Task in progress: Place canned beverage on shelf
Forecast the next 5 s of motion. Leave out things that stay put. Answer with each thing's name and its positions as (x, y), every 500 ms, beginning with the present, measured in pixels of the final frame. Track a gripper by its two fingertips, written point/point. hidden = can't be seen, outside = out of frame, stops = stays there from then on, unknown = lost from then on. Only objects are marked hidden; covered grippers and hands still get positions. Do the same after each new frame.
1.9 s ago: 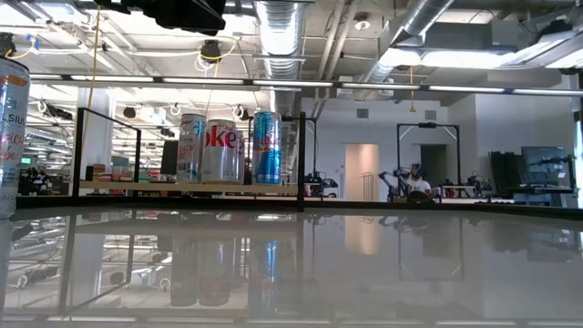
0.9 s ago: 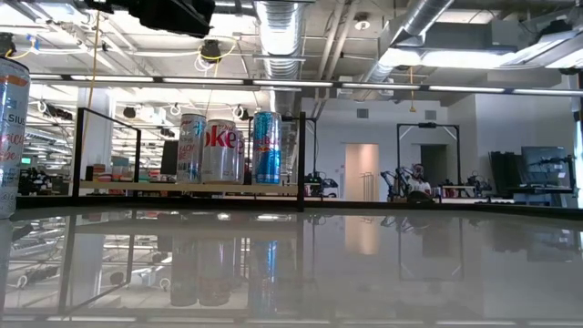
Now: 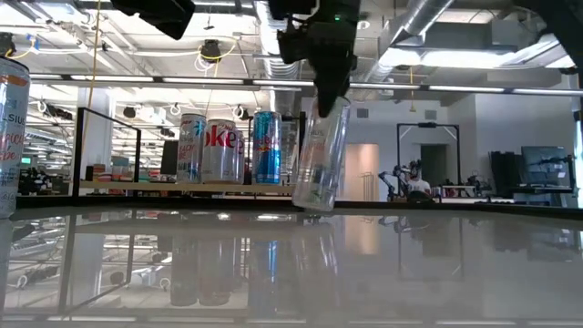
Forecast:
silver Celsius Tropical Vibe can: (321, 154) (324, 159) (330, 158) (330, 158) (330, 158) (314, 157) (288, 156) (254, 155) (247, 155) stops
robot's left gripper: (183, 14)/(183, 14) (185, 17)/(185, 17) (186, 15)/(186, 15) (185, 32)/(185, 32) (192, 46)/(192, 46) (205, 51)/(205, 51) (192, 57)/(192, 57) (193, 61)/(187, 58) (204, 79)/(193, 70) (246, 86)/(238, 70) (265, 123)/(269, 111)
robot's right gripper: (329, 117)/(329, 124) (324, 122)/(327, 131) (357, 115)/(356, 125) (411, 128)/(415, 133) (375, 170)/(381, 171) (349, 210)/(349, 210) (313, 212)/(313, 212) (267, 167)/(267, 167) (292, 182)/(292, 182) (360, 216)/(360, 216) (371, 218)/(372, 218)

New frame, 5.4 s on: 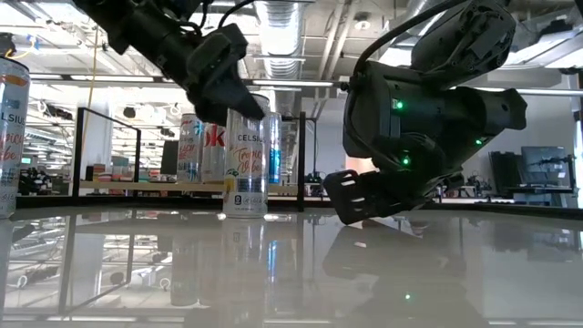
silver Celsius Tropical Vibe can: (247, 155) (224, 141) (202, 127) (189, 118) (176, 119) (160, 129) (158, 137) (155, 141) stops
robot's left gripper: (257, 130)/(262, 117) (236, 115)/(235, 104) (199, 91)/(195, 81) (203, 81)/(196, 71) (187, 86)/(187, 81) (167, 99)/(172, 96) (167, 110)/(172, 107) (162, 117)/(172, 113) (163, 94)/(176, 90) (185, 77)/(189, 67) (180, 106)/(180, 106)
robot's right gripper: (371, 218)/(372, 218) (396, 210)/(397, 210) (404, 177)/(404, 177) (405, 180)/(406, 180) (388, 158)/(389, 159) (397, 161)/(398, 162) (397, 161)/(397, 161) (396, 161)/(396, 161) (394, 162)/(394, 162) stops

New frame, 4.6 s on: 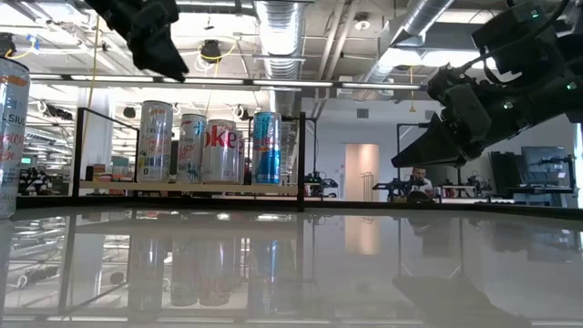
robot's left gripper: (185, 80)/(188, 73) (178, 107)/(178, 107) (165, 115)/(165, 115) (149, 121)/(149, 121) (143, 133)/(143, 133) (142, 136)/(142, 136) (141, 137)/(141, 137) (148, 123)/(148, 123) (107, 56)/(107, 56) (29, 18)/(15, 9) outside
robot's right gripper: (392, 162)/(392, 162) (391, 162)/(391, 163) (391, 163)/(392, 164) (391, 164)/(391, 164) (391, 163)/(391, 163) (391, 163)/(391, 164) (392, 163)/(392, 163) (381, 150)/(381, 150) (346, 87)/(346, 88) (338, 78)/(338, 79) (340, 85)/(340, 86)

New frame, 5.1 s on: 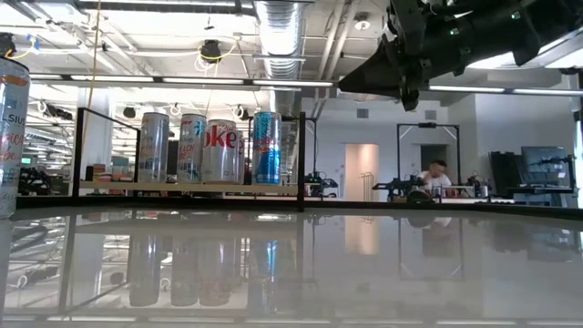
robot's right gripper: (340, 86)/(341, 87) (341, 80)/(341, 81) (342, 79)/(342, 80) (342, 91)/(342, 92) (343, 88)/(343, 89) (344, 85)/(345, 86) (344, 83)/(344, 84) (344, 84)/(344, 85) (346, 81)/(346, 82) (347, 80)/(347, 81) (357, 105)/(357, 106)

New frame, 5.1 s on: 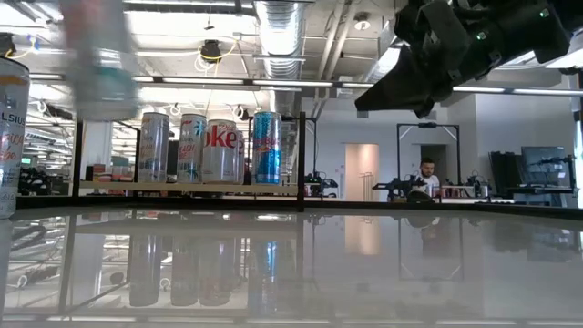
white Celsius Peach Vibe can: (98, 51) (156, 88) (164, 106) (169, 121) (171, 128) (172, 134) (174, 140) stops
robot's left gripper: outside (177, 54)/(152, 42) (177, 77)/(162, 69) (182, 92)/(168, 83) (186, 106)/(174, 98) (189, 114)/(179, 107) (188, 116)/(175, 108) (195, 106)/(183, 99) (182, 104)/(194, 97) (177, 104)/(191, 96) (170, 116)/(183, 109)
robot's right gripper: (357, 105)/(357, 106) (355, 106)/(355, 106) (351, 110)/(350, 110) (342, 118)/(342, 119) (355, 102)/(355, 102) (364, 99)/(364, 99) stops

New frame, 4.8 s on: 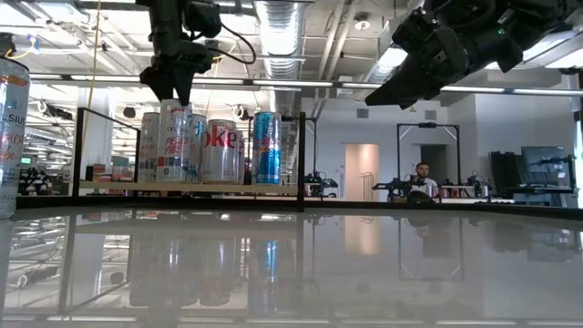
robot's left gripper: (172, 113)/(185, 106) (171, 118)/(183, 111) (173, 117)/(182, 111) (179, 116)/(177, 111) (181, 116)/(175, 111) (181, 116)/(171, 111) (179, 116)/(168, 111) (179, 116)/(170, 111) (177, 115)/(166, 111) (181, 111)/(171, 105) (179, 116)/(168, 112)

